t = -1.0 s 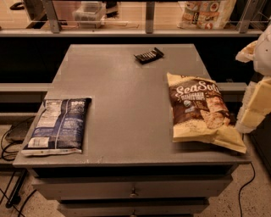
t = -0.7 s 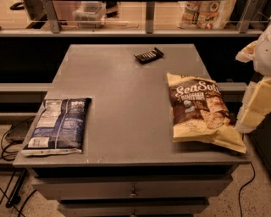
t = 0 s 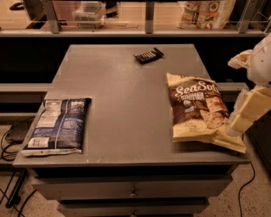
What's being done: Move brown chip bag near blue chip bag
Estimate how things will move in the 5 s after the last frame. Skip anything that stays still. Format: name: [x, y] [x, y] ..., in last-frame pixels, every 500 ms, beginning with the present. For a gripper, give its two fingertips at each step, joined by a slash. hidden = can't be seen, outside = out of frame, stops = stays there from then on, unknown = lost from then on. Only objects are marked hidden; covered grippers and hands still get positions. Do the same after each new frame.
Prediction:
brown chip bag: [202, 111] [202, 111] [202, 111] [203, 109] [202, 106] [193, 104] [183, 105] [149, 106] [114, 106] [94, 108] [90, 107]
robot gripper: [231, 132]/[229, 64] [214, 135]/[218, 72] [201, 139]/[207, 83] [195, 129]/[199, 100] [195, 116]/[197, 108] [186, 103]/[187, 97] [179, 100]/[180, 93] [147, 96]/[146, 90] [114, 93]/[113, 86] [92, 95]/[90, 88] [86, 98]/[84, 91]

